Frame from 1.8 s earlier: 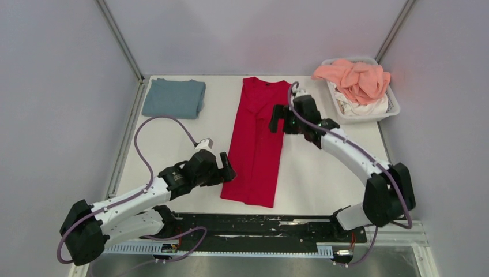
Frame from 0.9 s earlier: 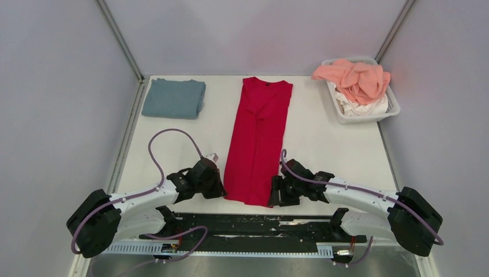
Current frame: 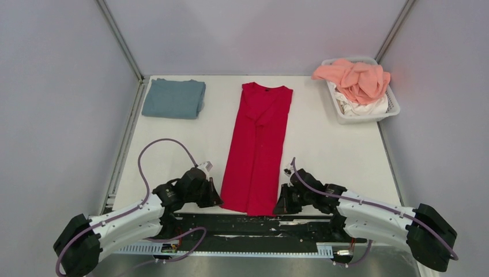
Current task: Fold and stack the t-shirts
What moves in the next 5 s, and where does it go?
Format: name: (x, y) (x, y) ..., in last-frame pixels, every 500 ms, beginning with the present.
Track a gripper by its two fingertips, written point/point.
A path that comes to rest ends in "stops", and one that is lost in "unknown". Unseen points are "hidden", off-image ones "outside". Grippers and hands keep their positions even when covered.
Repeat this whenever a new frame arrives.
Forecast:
red t-shirt: (258, 150) (259, 137) (261, 129) (261, 127) (261, 125) (261, 125) (261, 125) (261, 125) (261, 125) (261, 128) (262, 139)
robot's left gripper: (223, 203)/(223, 203) (232, 177)/(232, 177) (238, 139)/(238, 139) (239, 128)/(239, 128) (233, 124)/(246, 120) (220, 134)/(237, 130) (222, 160)/(232, 155) (230, 159)/(231, 159) (232, 158)/(232, 158) (231, 158)/(231, 158) (226, 171)/(226, 171)
robot's right gripper: (273, 213)/(274, 213) (271, 183)/(272, 183) (278, 146)/(279, 146) (282, 136)/(282, 136) (279, 127)/(286, 132) (273, 134)/(290, 140) (269, 159)/(286, 164) (269, 158)/(283, 163) (268, 161)/(278, 165) (272, 166)/(278, 168) (272, 183)/(273, 183)

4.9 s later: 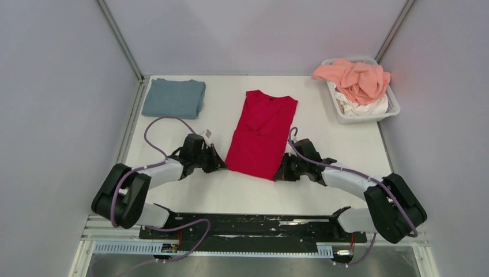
red t-shirt: (262, 136) (260, 150) (262, 147) (264, 142) (265, 140) (264, 137) stops
robot's left gripper: (227, 167)/(227, 167) (220, 178)/(220, 178) (227, 142)/(227, 142) (237, 120)/(237, 120) (241, 114)/(241, 114) (245, 113)/(245, 113) (239, 108)/(254, 105) (250, 114)/(263, 110) (244, 115)/(259, 111) (248, 120)/(262, 119) (245, 151)/(258, 148)
robot's right gripper: (273, 178)/(274, 178) (270, 195)/(271, 195) (284, 157)/(285, 157) (292, 140)/(293, 140) (294, 132)/(295, 132) (295, 129)/(296, 129) (288, 111)/(303, 119) (274, 118)/(287, 127) (275, 114)/(289, 122) (271, 132)/(285, 138) (275, 141)/(288, 150)

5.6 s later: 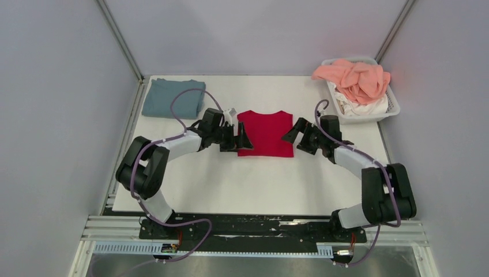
red t-shirt: (266, 134) (266, 134) (271, 135) (255, 127) (227, 115) (207, 99) (195, 85) (190, 83) (181, 87) (176, 95) (174, 96)
robot's left gripper: (238, 150)/(253, 147) (231, 134)/(247, 130) (249, 134)/(256, 132) (248, 129)/(248, 129) (212, 109)/(212, 109) (195, 86)/(195, 86) (183, 74)/(183, 74) (179, 67)/(179, 67) (169, 76)/(169, 76) (163, 86)/(166, 87) (145, 82)/(165, 84)
robot's right gripper: (282, 137)/(297, 146) (297, 134)/(314, 143) (301, 133)/(318, 142) (305, 133)/(323, 142) (307, 135)/(325, 145) (306, 138)/(324, 148) stops

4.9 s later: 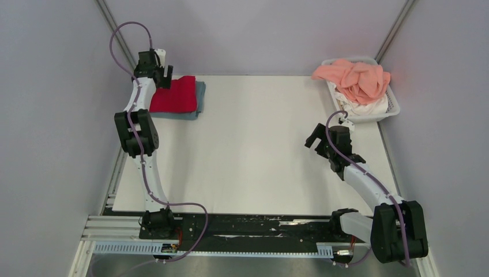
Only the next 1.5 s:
robot's left gripper: (146, 82)/(165, 85) (166, 90)/(183, 86) (171, 100)/(184, 94) (170, 98)/(182, 92)

